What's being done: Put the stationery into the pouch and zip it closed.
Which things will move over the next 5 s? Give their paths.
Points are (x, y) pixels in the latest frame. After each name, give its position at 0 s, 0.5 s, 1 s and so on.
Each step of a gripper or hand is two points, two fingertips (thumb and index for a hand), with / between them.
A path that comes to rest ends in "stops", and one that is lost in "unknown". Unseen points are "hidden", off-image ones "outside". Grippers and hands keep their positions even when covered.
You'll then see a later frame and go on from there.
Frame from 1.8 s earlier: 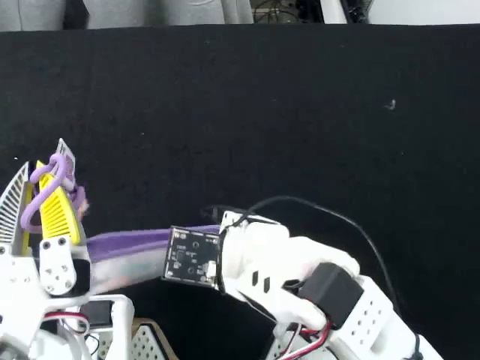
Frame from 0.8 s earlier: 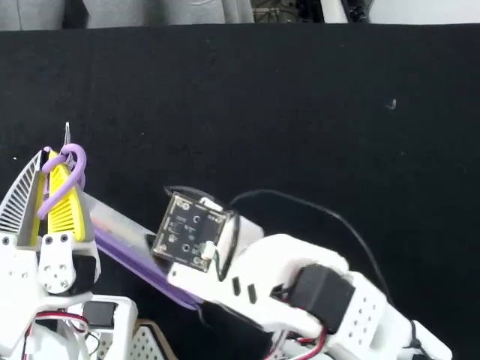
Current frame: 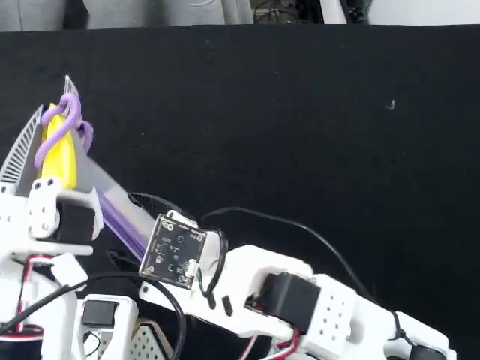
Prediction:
purple-trimmed mesh zipper pouch: (120, 220) (126, 220) (133, 220) (138, 224) (141, 221) (142, 215) (146, 212) (148, 211) (158, 211) (175, 210) (183, 208)
left gripper: (43, 104)/(52, 103) (53, 102)/(61, 100) (62, 99)/(71, 98) (46, 96)/(55, 96) (12, 95)/(18, 93) (0, 110)/(0, 105) (0, 142)/(0, 135) (0, 169)/(0, 163) (0, 186)/(2, 180) (0, 199)/(6, 194) (4, 189)/(12, 184)
right gripper: (106, 251)/(127, 193) (98, 234)/(119, 182) (91, 216)/(110, 171) (100, 205)/(114, 179) (114, 199)/(121, 189) (122, 192)/(129, 184) (128, 187)/(135, 179) (131, 185)/(138, 177) (139, 189)/(146, 181) (153, 195)/(159, 187) (160, 195)/(166, 187)

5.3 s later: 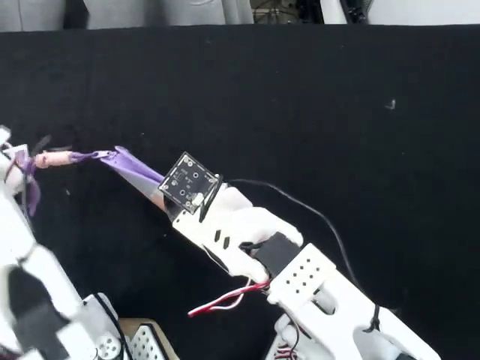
purple-trimmed mesh zipper pouch: (183, 206) (183, 208) (183, 205) (184, 198) (187, 200) (189, 202) hidden (187, 204) (192, 209) (193, 213) (193, 213)
left gripper: (7, 174)/(17, 169) (18, 183)/(27, 178) (25, 173)/(34, 169) (32, 136)/(41, 134) (62, 102)/(72, 100) (89, 74)/(100, 74) (106, 76)/(115, 79) (31, 70)/(42, 69) (17, 87)/(27, 87) (26, 115)/(36, 114) (31, 133)/(41, 133)
right gripper: (162, 193)/(168, 184) (162, 192)/(168, 184) (162, 190)/(168, 182) (162, 186)/(168, 178) (153, 183)/(159, 174) (142, 177)/(149, 168) (125, 160)/(131, 151) (137, 176)/(143, 168) (145, 178)/(155, 166) stops

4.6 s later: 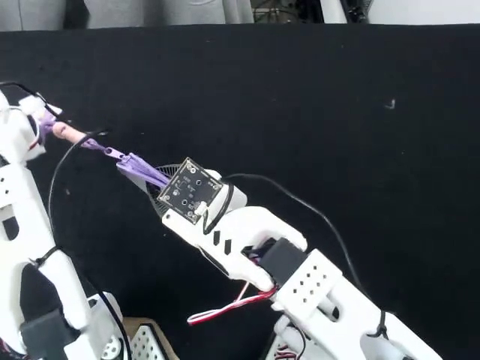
purple-trimmed mesh zipper pouch: (193, 214) (193, 213) (192, 213) (191, 212) (193, 212) (195, 212) (195, 212) (195, 211) (187, 213) (179, 222) (164, 225)
left gripper: (28, 121)/(37, 120) (32, 136)/(41, 136) (36, 152)/(45, 151) (39, 166)/(49, 166) (47, 180)/(57, 180) (53, 193)/(63, 193) (52, 195)/(62, 196) (50, 192)/(60, 193) (37, 152)/(47, 151) (32, 103)/(42, 103) (15, 79)/(26, 80)
right gripper: (145, 181)/(155, 168) (146, 182)/(155, 169) (147, 182)/(155, 170) (147, 183)/(155, 170) (147, 185)/(154, 172) (147, 186)/(153, 173) (147, 186)/(153, 173) (148, 184)/(154, 173) (145, 185)/(153, 172) (137, 191)/(148, 170) (123, 195)/(138, 163)

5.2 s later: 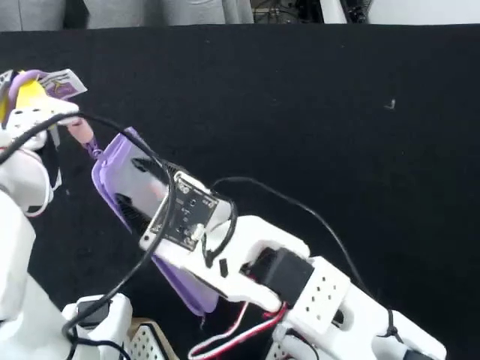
purple-trimmed mesh zipper pouch: (158, 221) (157, 220) (155, 195) (131, 197) (111, 198) (107, 198) (108, 198) (119, 196) (125, 196) (124, 195) (124, 191)
left gripper: (13, 70)/(23, 70) (26, 66)/(36, 67) (25, 66)/(35, 67) (11, 53)/(17, 53) (0, 42)/(2, 43) (0, 42)/(2, 43) (0, 43)/(2, 44) (0, 43)/(1, 44) (0, 45)/(3, 46) (0, 46)/(5, 47) (10, 53)/(19, 54)
right gripper: (115, 193)/(131, 159) (89, 211)/(103, 176) (114, 180)/(130, 151) (141, 178)/(160, 146) (150, 182)/(171, 147) (95, 204)/(114, 167) (80, 198)/(101, 163) (103, 177)/(126, 146) (102, 189)/(126, 150) (83, 201)/(111, 154) (75, 187)/(106, 137)

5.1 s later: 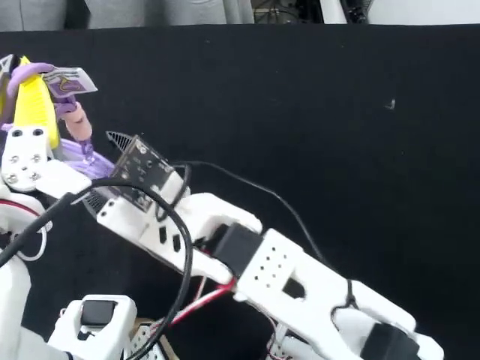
purple-trimmed mesh zipper pouch: (124, 190) (121, 200) (131, 201) (141, 203) (152, 205) (163, 208) (163, 208) (164, 210) (152, 205) (147, 199) (143, 197)
left gripper: (13, 55)/(24, 56) (14, 54)/(25, 56) (6, 64)/(11, 64) (0, 77)/(0, 75) (0, 101)/(0, 100) (0, 125)/(0, 124) (0, 136)/(0, 134) (0, 146)/(0, 145) (0, 130)/(0, 128) (1, 106)/(9, 106) (16, 102)/(28, 103)
right gripper: (74, 182)/(106, 132) (85, 180)/(95, 162) (89, 178)/(102, 162) (93, 177)/(107, 161) (99, 178)/(111, 162) (105, 178)/(115, 163) (106, 178)/(116, 163) (109, 176)/(118, 162) (112, 174)/(121, 160) stops

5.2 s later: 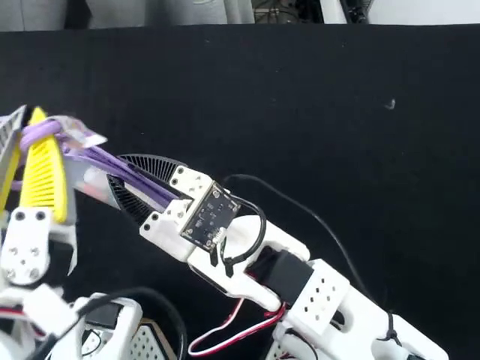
purple-trimmed mesh zipper pouch: (142, 196) (146, 199) (147, 199) (147, 205) (144, 207) (148, 213) (162, 214) (176, 216) (187, 219) (189, 210) (180, 194)
left gripper: (25, 105)/(38, 106) (87, 82)/(98, 84) (90, 78)/(101, 82) (96, 77)/(107, 81) (94, 78)/(105, 82) (89, 91)/(101, 96) (44, 103)/(56, 105) (12, 106)/(23, 106) (4, 105)/(15, 105) (19, 109)/(30, 108) (50, 146)/(85, 138)
right gripper: (107, 174)/(117, 157) (101, 172)/(115, 148) (105, 173)/(121, 139) (108, 179)/(128, 148) (106, 193)/(133, 150) (105, 195)/(133, 167) (121, 191)/(136, 171) (134, 190)/(143, 169) (138, 190)/(149, 169) (147, 174)/(160, 156) (135, 144)/(146, 131)
human hand: outside (0, 116)/(33, 112) (0, 83)/(50, 88) outside outside (0, 94)/(15, 81) outside outside outside outside outside

